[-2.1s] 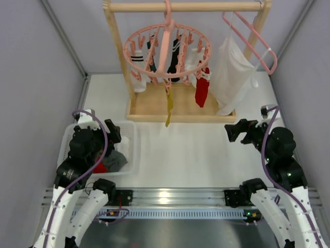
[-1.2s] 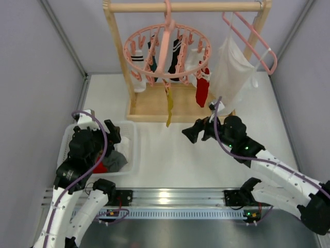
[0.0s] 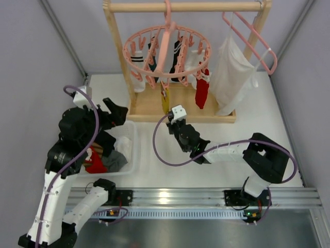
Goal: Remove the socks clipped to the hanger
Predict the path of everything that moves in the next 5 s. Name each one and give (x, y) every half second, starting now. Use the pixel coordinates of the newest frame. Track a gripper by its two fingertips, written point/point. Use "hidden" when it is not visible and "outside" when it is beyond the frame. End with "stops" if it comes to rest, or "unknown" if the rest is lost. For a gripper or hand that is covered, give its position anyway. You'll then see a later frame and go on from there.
yellow sock: (166, 100) (163, 102) (161, 103) hidden hidden (153, 102) (153, 102) (157, 115) (160, 140) (146, 147) (113, 143)
red sock: (202, 87) (202, 88) (201, 90) (198, 93) (195, 96) (197, 95) (198, 93) (200, 91) (199, 92) (205, 87) (206, 79)
plain white sock: (194, 68) (196, 68) (199, 69) (204, 75) (205, 78) (204, 76) (204, 73) (204, 71) (202, 71) (194, 68) (194, 64)
black sock with white stripes: (176, 60) (179, 59) (182, 59) (188, 61) (190, 60) (188, 61) (187, 61) (187, 59) (184, 60) (176, 60) (176, 56)
dark green sock: (153, 60) (155, 59) (159, 57) (165, 56) (168, 56) (166, 57) (163, 57) (165, 57) (163, 60) (153, 63) (154, 56)
white sock with black stripes: (138, 72) (138, 69) (139, 66) (142, 61) (144, 58) (142, 59) (141, 61) (141, 62) (141, 65) (138, 73) (138, 73)
robot's left gripper: (109, 113)/(127, 108) (125, 90)/(146, 89) (146, 91)/(170, 94) (145, 84)/(163, 85) (140, 82)/(155, 82) (138, 82)/(152, 82) (146, 80)/(157, 81) (151, 80)/(156, 80) (138, 83)/(158, 84) (98, 106)/(120, 104) (80, 117)/(101, 111)
robot's right gripper: (168, 114)/(169, 114) (154, 119)/(155, 119) (153, 121)/(153, 121) (151, 123)/(151, 123) (150, 123)/(151, 123) (148, 124)/(149, 124) (148, 124)/(148, 124) (151, 129)/(151, 129) (161, 137)/(162, 137) (145, 144)/(145, 144) (109, 150)/(113, 137)

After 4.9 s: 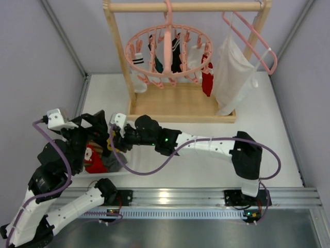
red sock: (207, 77) (202, 86) (204, 86) (202, 88) (205, 87) (197, 95) (178, 105) (163, 106) (160, 107) stops
plain white sock: (194, 63) (194, 67) (195, 67) (194, 68) (196, 66) (197, 72) (200, 81) (197, 98) (185, 99) (191, 100) (191, 98)
black sock with white stripes: (176, 55) (175, 59) (177, 59) (178, 60) (179, 57) (180, 62) (187, 64) (205, 75) (197, 86) (202, 81) (201, 81)
dark green sock: (156, 55) (149, 63) (152, 62) (153, 61) (156, 60) (157, 62) (166, 57) (189, 62) (186, 66) (188, 65) (186, 62)
white sock with black stripes: (138, 73) (139, 74) (139, 73) (138, 72) (139, 71) (138, 72) (144, 64) (173, 62) hidden hidden hidden
robot's left gripper: (82, 116)/(103, 110) (82, 118)/(103, 112) (94, 120)/(115, 118) (104, 128)/(124, 128) (107, 129)/(127, 129) (117, 122)/(136, 123) (133, 97)/(153, 99) (149, 80)/(172, 83) (148, 80)/(173, 83) (149, 83)/(171, 86) (150, 80)/(169, 81)
robot's right gripper: (109, 145)/(112, 138) (136, 153)/(143, 135) (195, 117)/(212, 111) (203, 106)/(217, 102) (196, 95)/(204, 92) (194, 101)/(194, 101) (172, 112)/(173, 112) (157, 113)/(157, 113) (156, 115)/(156, 114) stops

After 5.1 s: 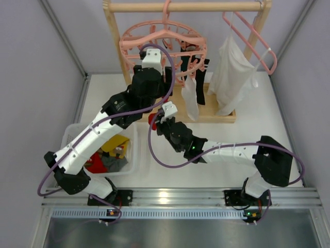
red sock: (158, 108) (161, 117) (165, 128) (168, 138) (153, 145) (128, 145) (112, 144) stops
plain white sock: (190, 98) (192, 97) (194, 96) (196, 95) (196, 94) (194, 91) (199, 93) (197, 92) (200, 91) (194, 97) (187, 103)
black sock with white stripes: (201, 81) (202, 79) (204, 78) (206, 76) (203, 77) (200, 72) (202, 67) (200, 68) (201, 69) (201, 71) (201, 78)
white sock with black stripes: hidden hidden hidden (173, 59) (164, 61) (161, 60) (161, 61) (161, 60) (160, 62) (161, 62) (164, 62)
robot's left gripper: (151, 80)/(169, 81) (158, 79)/(168, 80) (160, 80)/(166, 81) (156, 81)/(168, 82) (135, 87)/(157, 90) (95, 106)/(115, 105) (83, 117)/(103, 114) (103, 125)/(124, 124) (110, 126)/(131, 127) (113, 124)/(133, 125) (131, 96)/(152, 96)
robot's right gripper: (154, 115)/(154, 115) (151, 118)/(151, 117) (158, 127)/(159, 127) (167, 134)/(167, 134) (154, 143)/(154, 143) (116, 144)/(117, 141) (132, 151)/(140, 135) (196, 112)/(213, 106) (199, 111)/(212, 105) (196, 102)/(196, 102) (182, 116)/(182, 116)

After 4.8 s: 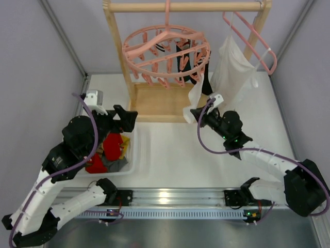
plain white sock: (193, 101) (180, 106) (167, 111) (159, 114) (154, 120) (152, 124) (153, 125) (154, 150) (156, 147) (140, 145) (122, 149)
black sock with white stripes: (205, 74) (195, 83) (192, 92) (187, 102) (189, 100) (192, 99) (191, 98) (190, 96) (196, 96) (196, 93) (198, 91)
dark green sock: (185, 63) (184, 67) (196, 78) (203, 85) (201, 81) (203, 81) (203, 80) (203, 80) (206, 78) (192, 73) (192, 72)
white sock with black stripes: (162, 62) (167, 61) (189, 59) (200, 59) hidden hidden hidden hidden hidden (181, 62) (179, 62)
robot's left gripper: (117, 111)/(137, 112) (153, 89)/(177, 93) (153, 76)/(176, 79) (153, 85)/(174, 88) (154, 89)/(173, 91) (156, 86)/(174, 89) (158, 81)/(171, 82) (163, 79)/(167, 80) (154, 84)/(171, 87) (121, 99)/(140, 100) (92, 115)/(112, 111)
robot's right gripper: (191, 109)/(191, 109) (172, 122)/(172, 121) (159, 125)/(160, 125) (154, 128)/(155, 127) (150, 131)/(151, 131) (149, 135)/(149, 134) (147, 139)/(147, 138) (150, 143)/(150, 142) (159, 142)/(160, 141) (145, 139)/(145, 139) (110, 139)/(112, 133)

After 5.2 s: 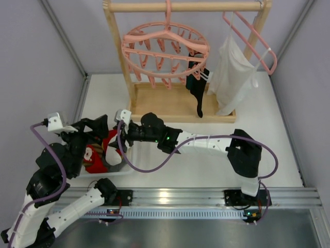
black sock with white stripes: (199, 90) (200, 85) (201, 84) (199, 85) (197, 87) (197, 95) (183, 101) (168, 104) hidden hidden hidden
dark green sock: (193, 71) (194, 71) (191, 69) (194, 70) (192, 70) (194, 71) (200, 75) (199, 92) (193, 98) (186, 102) (191, 101)
white sock with black stripes: (178, 62) (175, 61) (172, 61) (173, 61) (174, 61) (176, 61) (185, 61) (205, 69) (205, 75) (203, 82) (204, 84)
robot's left gripper: (86, 119)/(106, 115) (92, 122)/(112, 120) (99, 124)/(120, 122) (108, 126)/(129, 127) (112, 126)/(132, 128) (111, 121)/(131, 121) (117, 94)/(139, 93) (132, 86)/(155, 88) (144, 84)/(168, 86) (144, 84)/(164, 85) (142, 82)/(156, 82)
robot's right gripper: (108, 145)/(112, 130) (145, 134)/(155, 119) (190, 111)/(206, 104) (199, 106)/(213, 101) (197, 96)/(198, 95) (191, 107)/(192, 107) (175, 120)/(176, 120) (155, 124)/(155, 124) (143, 126)/(144, 125) (140, 127)/(140, 127) (138, 129)/(138, 129)

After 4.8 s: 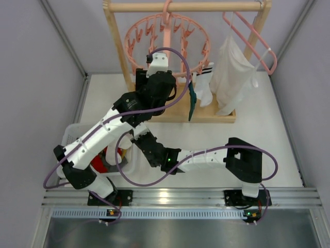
black sock with white stripes: hidden hidden (149, 152) (154, 145) (136, 143) (103, 138) (93, 139) (96, 141) (96, 142) hidden hidden
dark green sock: (192, 100) (188, 102) (184, 101) (190, 101) (191, 98) (192, 96) (198, 94) (199, 92) stops
white sock with black stripes: (204, 84) (202, 84) (201, 83) (204, 80) (203, 77) (200, 74) (201, 71) (202, 69) stops
robot's left gripper: (142, 83)/(159, 83) (146, 80)/(154, 80) (147, 79)/(152, 79) (138, 85)/(158, 85) (101, 106)/(123, 102) (74, 117)/(94, 109) (69, 119)/(89, 111) (81, 118)/(102, 111) (91, 117)/(113, 113) (97, 117)/(119, 114) (102, 114)/(124, 113)
robot's right gripper: (138, 128)/(139, 128) (137, 130)/(137, 129) (142, 135)/(143, 135) (152, 142)/(153, 141) (140, 142)/(140, 141) (93, 138)/(93, 137) (96, 149)/(100, 131) (137, 122)/(151, 107) (188, 110)/(206, 105) (196, 104)/(208, 100) (195, 99)/(195, 98)

